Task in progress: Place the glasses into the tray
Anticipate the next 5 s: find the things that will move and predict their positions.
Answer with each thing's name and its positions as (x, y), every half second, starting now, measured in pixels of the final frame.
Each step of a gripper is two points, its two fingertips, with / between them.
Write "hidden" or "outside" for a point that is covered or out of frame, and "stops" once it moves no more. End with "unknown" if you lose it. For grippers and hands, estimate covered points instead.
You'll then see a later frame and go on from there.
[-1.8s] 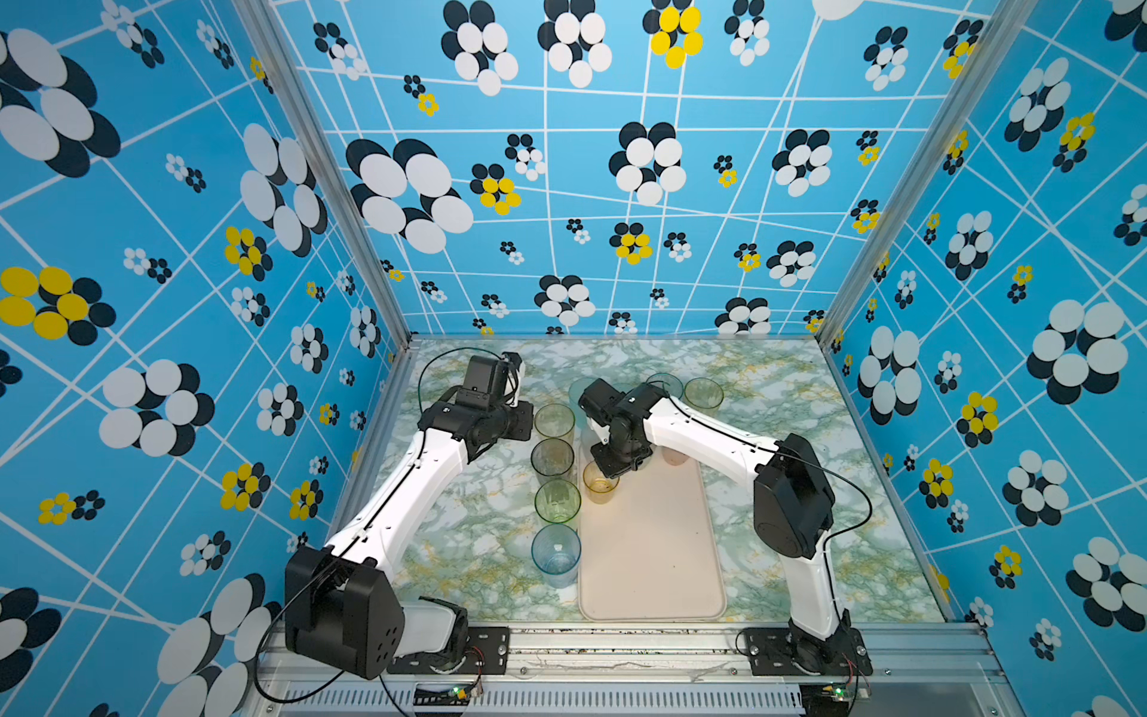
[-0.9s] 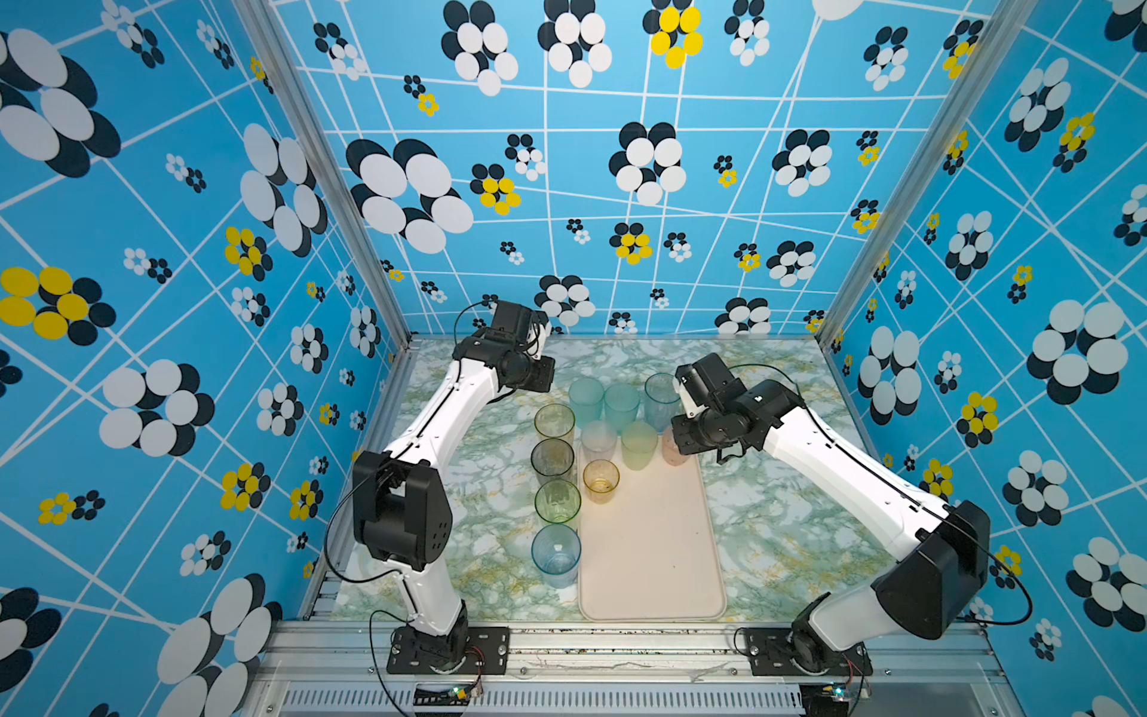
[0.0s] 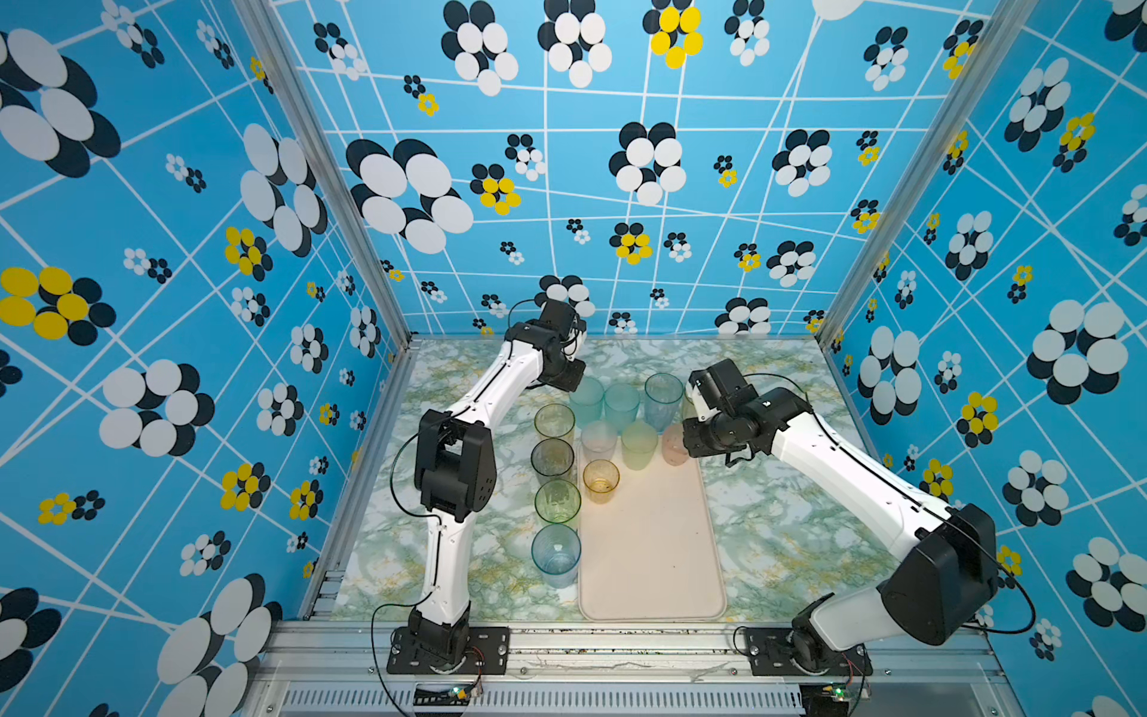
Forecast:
frosted teal glass: (586, 400) (586, 400) (586, 400) (583, 385) (581, 369) (590, 365) (638, 423) (657, 474) (653, 482) stops
robot's left gripper: (566, 380)/(574, 383) (567, 385)/(576, 388) (570, 388)/(576, 390) (571, 386)/(572, 387) (568, 374)/(569, 374) (568, 336)/(569, 337) (634, 400)/(635, 402) (648, 452)/(649, 453) (646, 461)/(647, 462) stops
robot's right gripper: (685, 443)/(700, 441) (685, 445)/(701, 443) (685, 446)/(700, 444) (684, 447)/(699, 445) (686, 455)/(701, 453) (705, 448)/(721, 447) (719, 433)/(735, 435) stops

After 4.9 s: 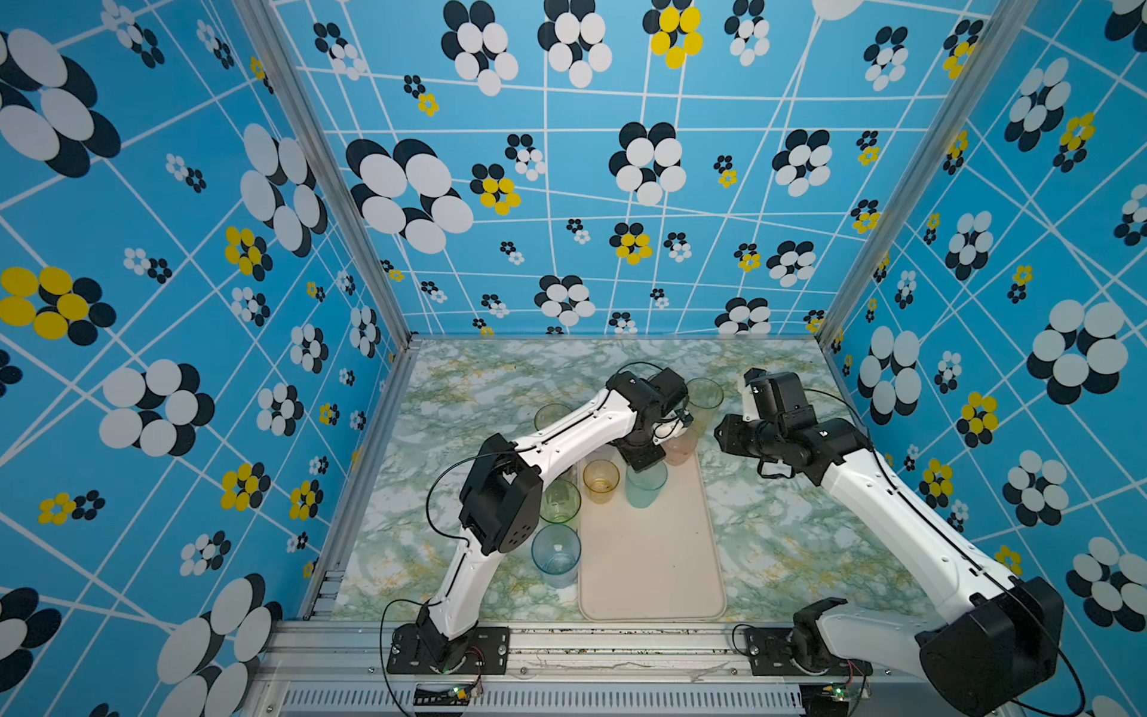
robot's left gripper: (638, 460)/(639, 462) (637, 457)/(640, 462) (635, 458)/(639, 464) (636, 456)/(640, 462) (634, 447)/(638, 454) (597, 379)/(604, 383) (605, 371)/(613, 375) (602, 379)/(610, 384) (602, 388)/(610, 392) stops

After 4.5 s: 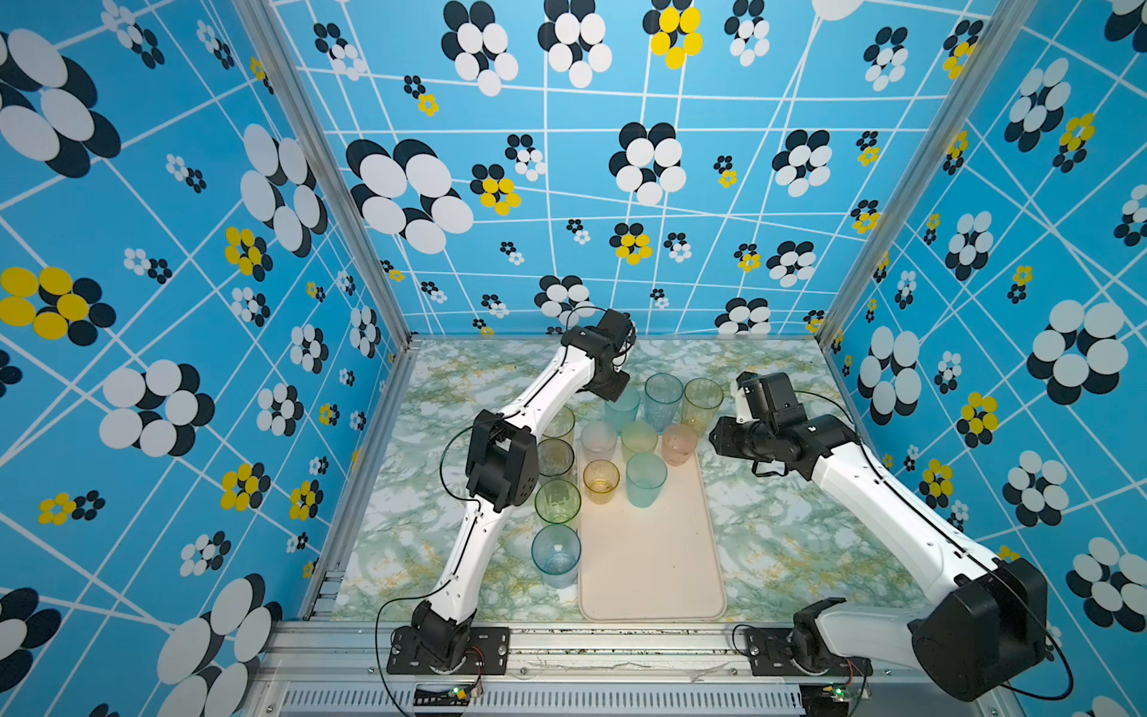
frosted teal glass: (622, 405) (621, 405) (611, 397) (606, 379) (629, 389) (655, 412) (686, 447) (700, 470) (697, 480) stops
robot's left gripper: (604, 388)/(612, 392) (608, 388)/(610, 390) (603, 383)/(605, 384) (588, 363)/(589, 364) (612, 365)/(613, 366) (642, 384)/(643, 385) (681, 423)/(682, 425) (695, 445)/(696, 447) (695, 460)/(695, 461) stops
robot's right gripper: (710, 436)/(726, 439) (710, 435)/(725, 438) (710, 436)/(725, 438) (712, 440)/(727, 442) (725, 442)/(741, 445) (742, 448)/(759, 451) (753, 450)/(770, 455) (758, 451)/(775, 457) (758, 451)/(775, 456) (754, 450)/(771, 455) (749, 449)/(765, 454)

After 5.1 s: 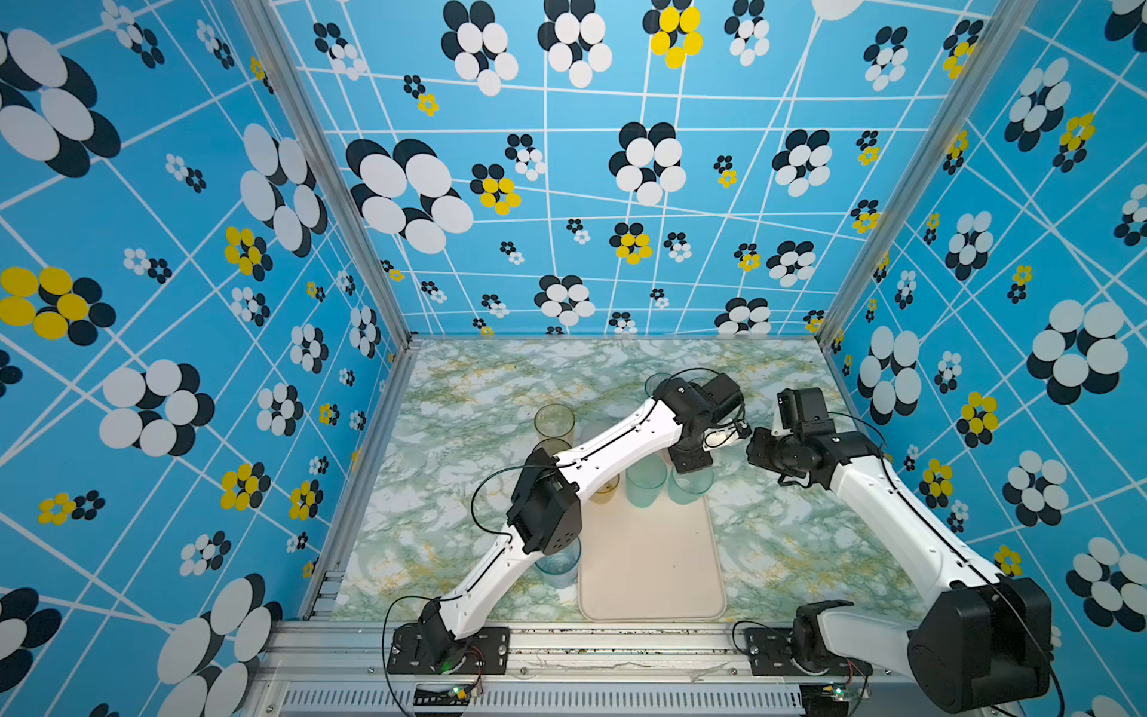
robot's left gripper: (688, 458)/(688, 460) (684, 454)/(686, 461) (686, 449)/(690, 458) (684, 434)/(688, 443) (559, 369)/(569, 373) (483, 396)/(494, 396) (474, 400)/(486, 400) (470, 403)/(483, 403) stops
robot's right gripper: (748, 449)/(764, 454) (745, 449)/(761, 454) (744, 451)/(761, 456) (744, 451)/(761, 456) (748, 450)/(764, 455) (665, 471)/(678, 466) (589, 522)/(600, 513) (573, 539)/(584, 529) (569, 542)/(580, 533) stops

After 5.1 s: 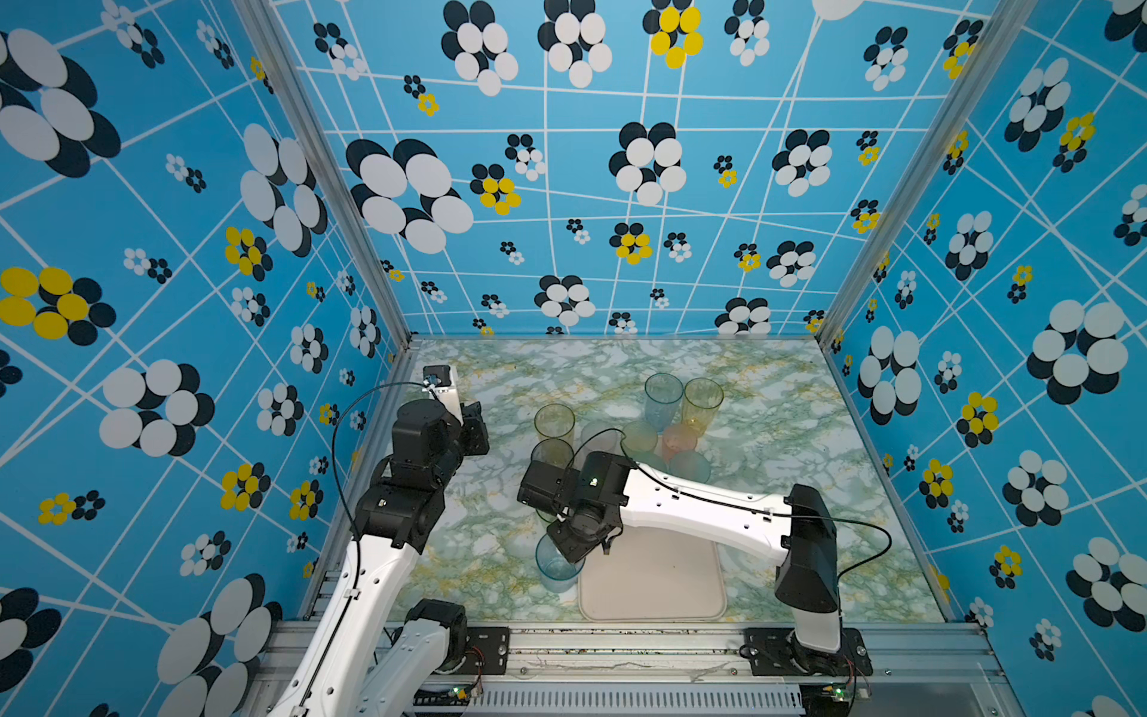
tall blue glass: (559, 559) (581, 547) (620, 531) (615, 518) (608, 514) stops
robot's right gripper: (578, 541)/(579, 540) (601, 530)/(602, 529) (639, 517)/(641, 516) (635, 505)/(636, 504) (625, 499)/(626, 498) (625, 497)/(627, 496) (621, 498)/(627, 493) (618, 498)/(627, 492) (617, 497)/(630, 488) (612, 471)/(623, 464) (576, 476)/(582, 471)

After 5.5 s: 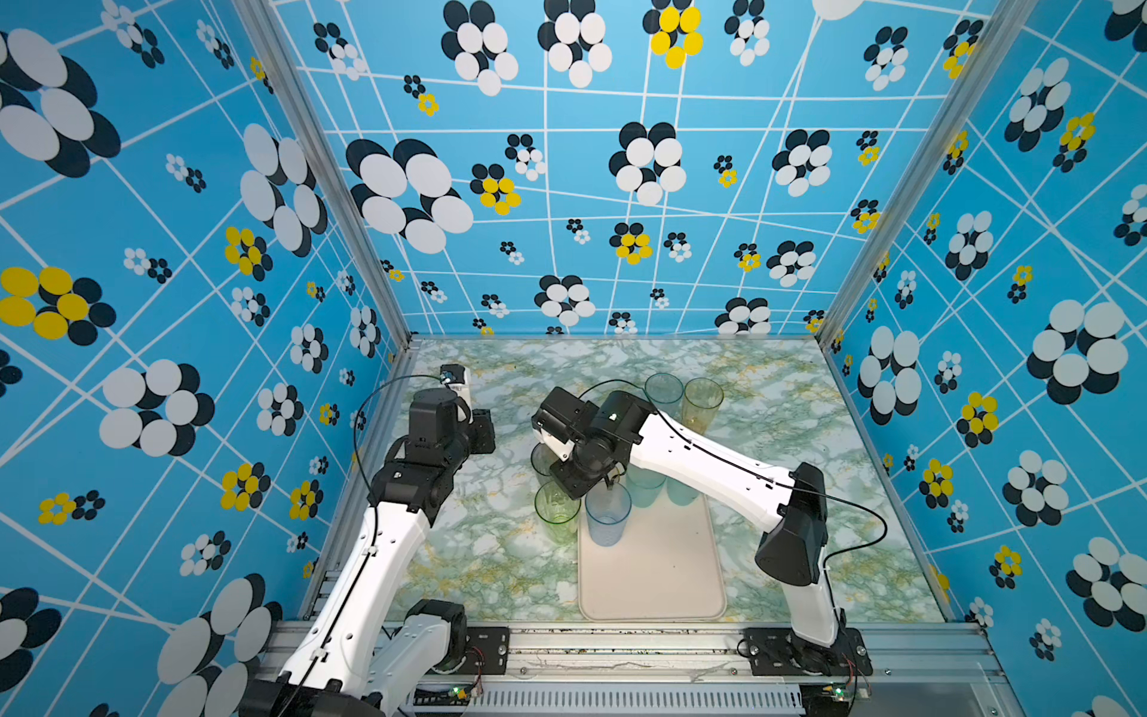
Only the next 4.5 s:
tall green glass: (559, 509) (559, 509) (559, 509) (559, 510) (556, 512) (564, 503) (630, 480) (698, 485) (674, 501) (655, 509)
robot's right gripper: (567, 485)/(573, 480) (569, 490)/(576, 485) (568, 494)/(576, 487) (569, 494)/(574, 490) (570, 493)/(571, 492) (569, 489)/(570, 489) (675, 449)/(675, 448) (723, 475)/(723, 475) (687, 488)/(688, 487) (674, 495)/(674, 495)

